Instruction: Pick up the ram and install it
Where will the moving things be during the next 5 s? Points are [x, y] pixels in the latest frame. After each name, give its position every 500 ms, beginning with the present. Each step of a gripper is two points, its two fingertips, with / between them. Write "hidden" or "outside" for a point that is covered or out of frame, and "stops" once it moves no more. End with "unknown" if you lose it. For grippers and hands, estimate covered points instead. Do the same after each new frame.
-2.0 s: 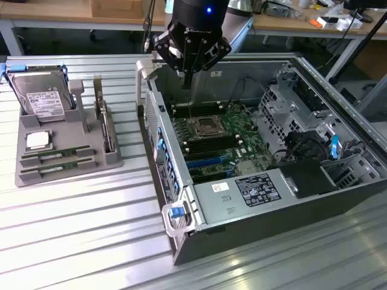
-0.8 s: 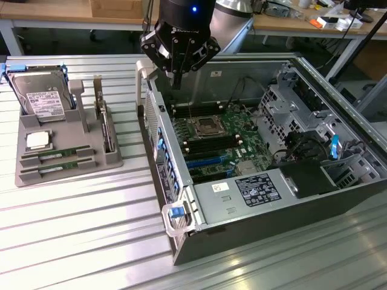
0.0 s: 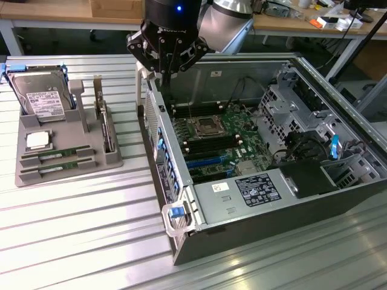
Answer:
gripper: [167, 87]/[166, 87] [161, 87]/[161, 87] [157, 88]/[156, 88] [153, 88]/[153, 88] [150, 88]/[149, 88] [148, 88]/[147, 88] [146, 88]/[146, 88] [143, 89]/[143, 89] [141, 89]/[140, 89] [138, 89]/[137, 89] [135, 89]/[135, 89]

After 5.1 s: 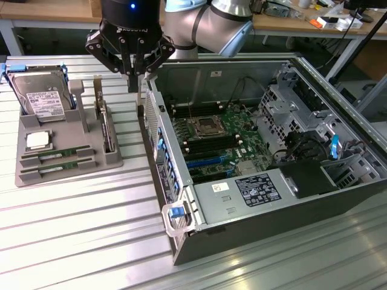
gripper: [135, 89]/[135, 89] [132, 89]/[131, 89] [128, 89]/[128, 89] [125, 90]/[125, 90] [122, 90]/[121, 90] [118, 90]/[118, 90] [114, 90]/[114, 90] [111, 91]/[111, 91] [108, 91]/[108, 91] [105, 91]/[105, 91] [100, 91]/[100, 91]

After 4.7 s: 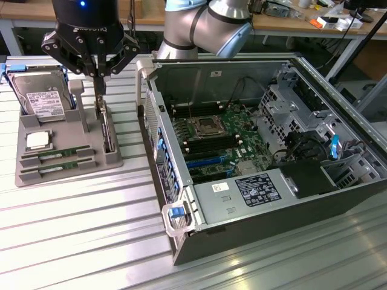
gripper: [103, 91]/[103, 91] [99, 91]/[98, 91] [95, 91]/[95, 91] [91, 92]/[91, 92] [86, 92]/[86, 92] [83, 92]/[82, 92] [79, 92]/[79, 92] [75, 93]/[75, 93] [71, 93]/[71, 93] [69, 93]/[69, 93] [65, 93]/[65, 93]

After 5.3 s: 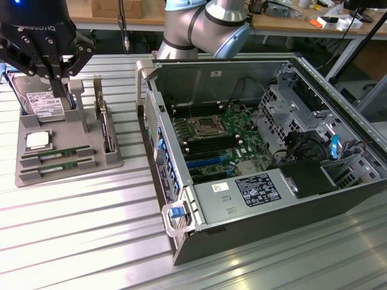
gripper: [64, 93]/[63, 93] [60, 94]/[59, 94] [56, 94]/[56, 94] [54, 94]/[54, 94] [53, 94]/[53, 94] [52, 94]/[52, 94] [51, 94]/[50, 94] [50, 94]/[49, 94] stops

